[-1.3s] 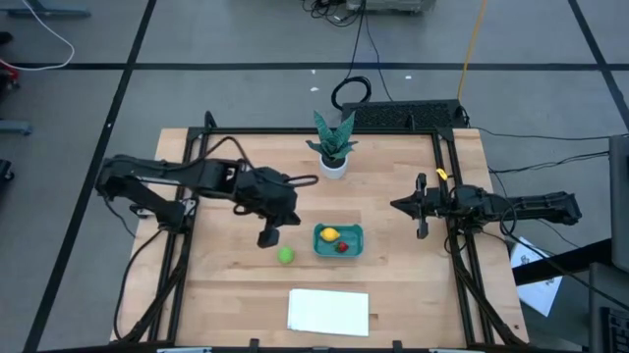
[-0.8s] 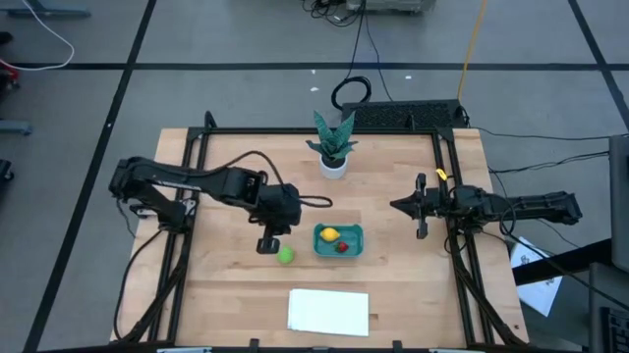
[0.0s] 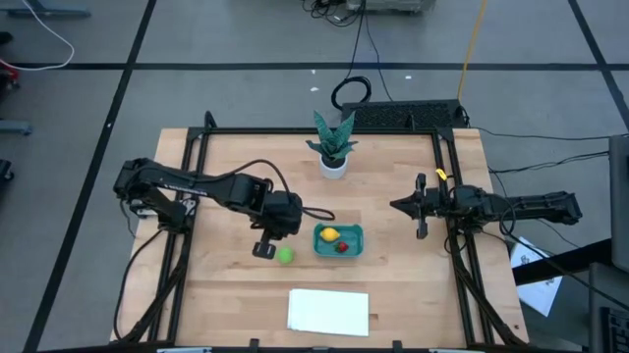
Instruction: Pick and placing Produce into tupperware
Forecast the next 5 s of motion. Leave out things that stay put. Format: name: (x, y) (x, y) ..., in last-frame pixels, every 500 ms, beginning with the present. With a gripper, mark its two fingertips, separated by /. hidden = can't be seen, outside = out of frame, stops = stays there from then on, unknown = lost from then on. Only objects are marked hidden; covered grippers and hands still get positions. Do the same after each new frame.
robot's left gripper: (287, 235)/(287, 236) (290, 240)/(288, 246) (294, 237)/(287, 254) (294, 245)/(284, 264) (294, 244)/(283, 263) (292, 242)/(281, 262) (294, 244)/(282, 263) (292, 247)/(282, 264) (290, 250)/(283, 262) (291, 239)/(283, 252) (291, 224)/(284, 238)

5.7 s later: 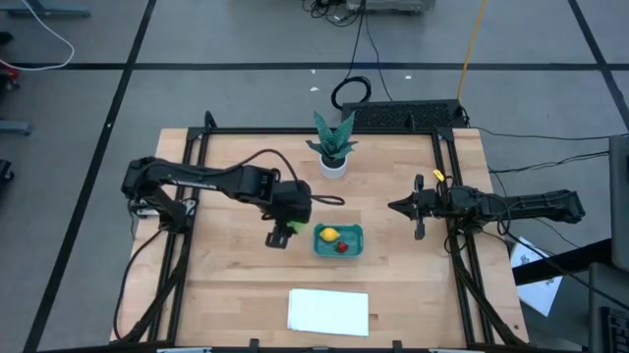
green lime: (296, 225) (313, 221) (333, 228) (350, 241) (358, 244) (348, 239) (348, 241) (348, 241) (347, 242) stops
robot's left gripper: (301, 216)/(296, 231) (317, 214)/(313, 230) (337, 221)/(332, 236) (355, 237)/(349, 251) (362, 239)/(357, 253) (351, 235)/(347, 248) (352, 236)/(348, 249) (353, 237)/(348, 250) (351, 239)/(348, 251) (346, 238)/(342, 250) (347, 237)/(342, 250)

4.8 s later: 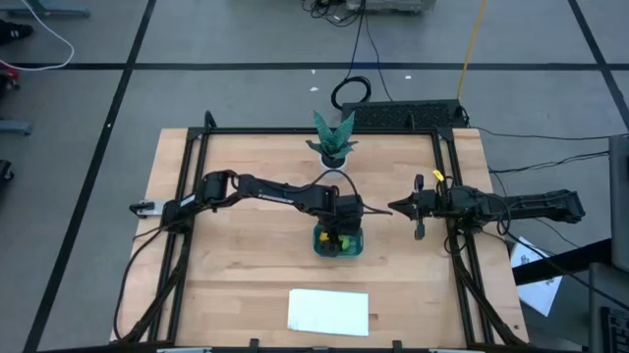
robot's left gripper: (347, 237)/(342, 250) (347, 238)/(342, 253) (348, 238)/(342, 253) (348, 236)/(341, 252) (351, 228)/(345, 244) (347, 240)/(347, 240) (318, 219)/(318, 219) (298, 203)/(298, 203) (265, 200)/(265, 200) (258, 205)/(258, 205) (256, 201)/(256, 201)

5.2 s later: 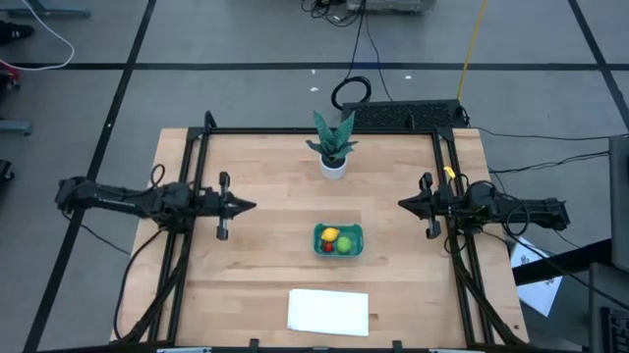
robot's left gripper: (256, 205)/(256, 205) (245, 207)/(245, 207) (241, 212)/(241, 212) (245, 215)/(245, 215) stops

